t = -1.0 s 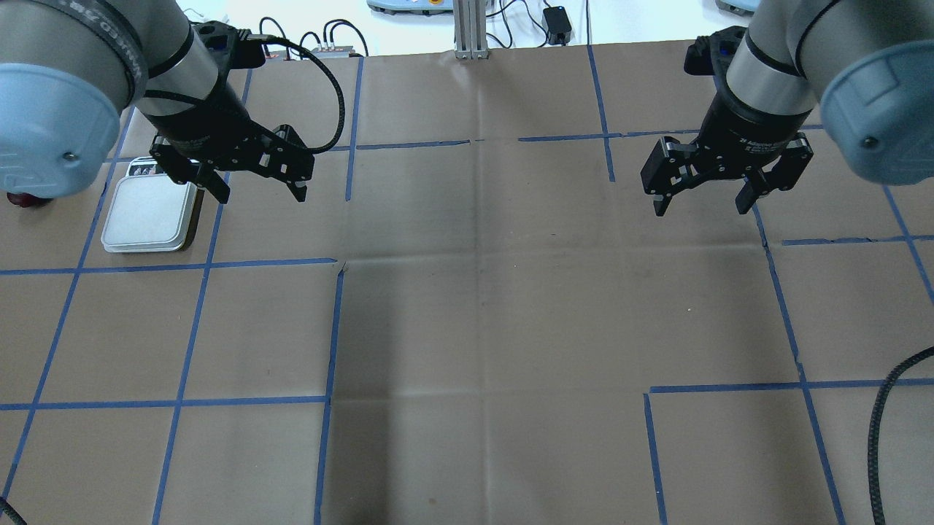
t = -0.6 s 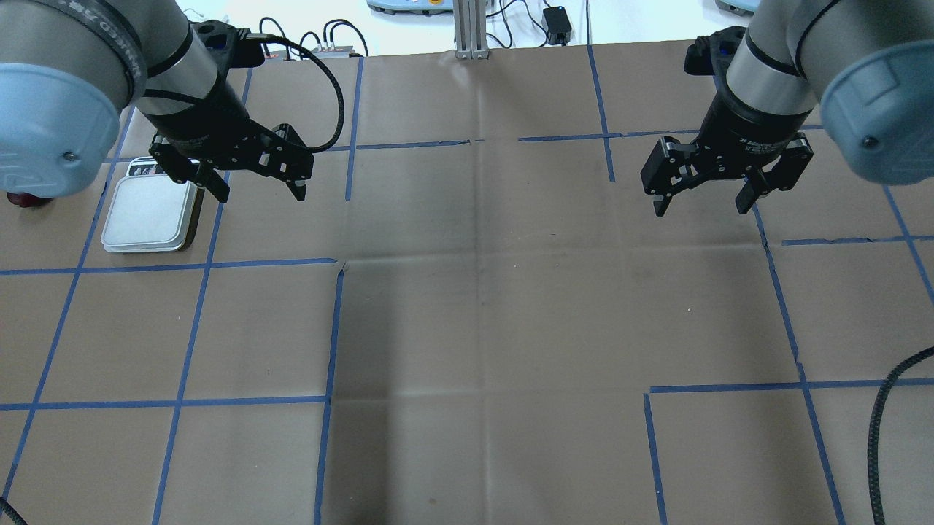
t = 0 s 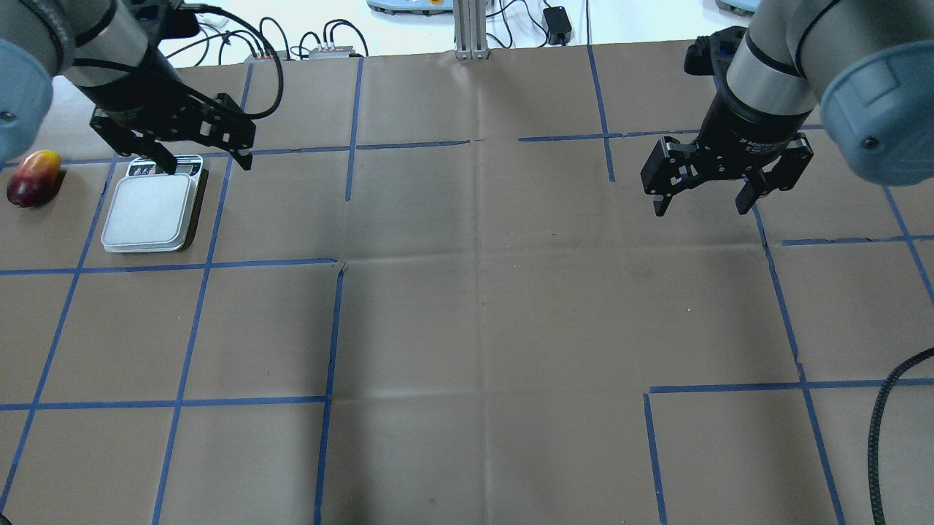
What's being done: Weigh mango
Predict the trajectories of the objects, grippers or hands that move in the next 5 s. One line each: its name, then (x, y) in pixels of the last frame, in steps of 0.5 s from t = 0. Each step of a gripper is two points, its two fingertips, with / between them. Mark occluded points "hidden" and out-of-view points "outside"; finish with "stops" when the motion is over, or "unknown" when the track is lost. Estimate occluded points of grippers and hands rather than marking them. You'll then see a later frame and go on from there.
red-yellow mango: (35, 178) (35, 178) (35, 178) (35, 178) (35, 178) (35, 178) (36, 179) (19, 159) (31, 145) (102, 173) (129, 205)
robot's left gripper: (181, 170)/(249, 166) (47, 144)/(108, 144) outside outside/(9, 140) outside/(31, 159) (18, 172)/(55, 175) (27, 178)/(60, 180) (15, 164)/(42, 166) (22, 147)/(50, 145) (95, 177)/(126, 173) (123, 208)/(154, 205)

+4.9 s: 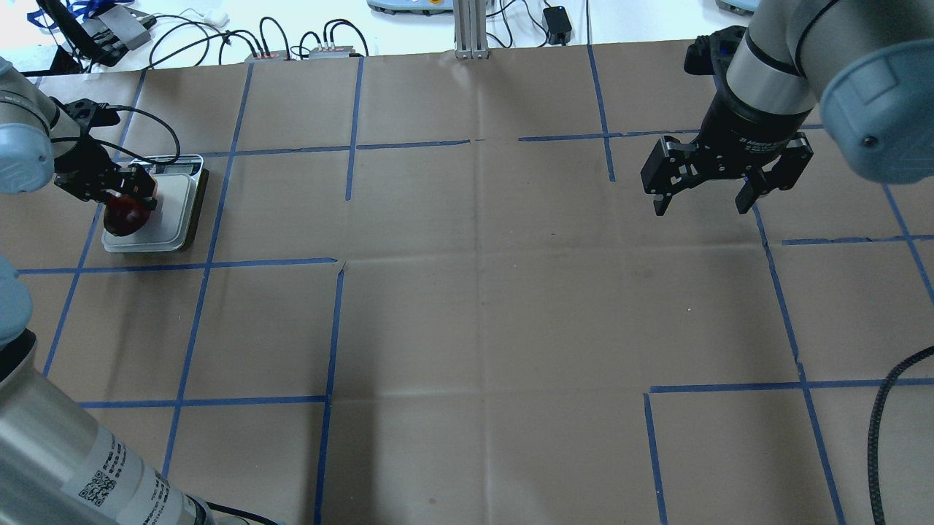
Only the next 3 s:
robot's left gripper: (124, 208)/(155, 205) (87, 176)/(136, 172) (77, 140)/(136, 132) (138, 137)/(205, 121) (221, 160)/(289, 149) (229, 171)/(298, 162) (234, 171)/(304, 163)

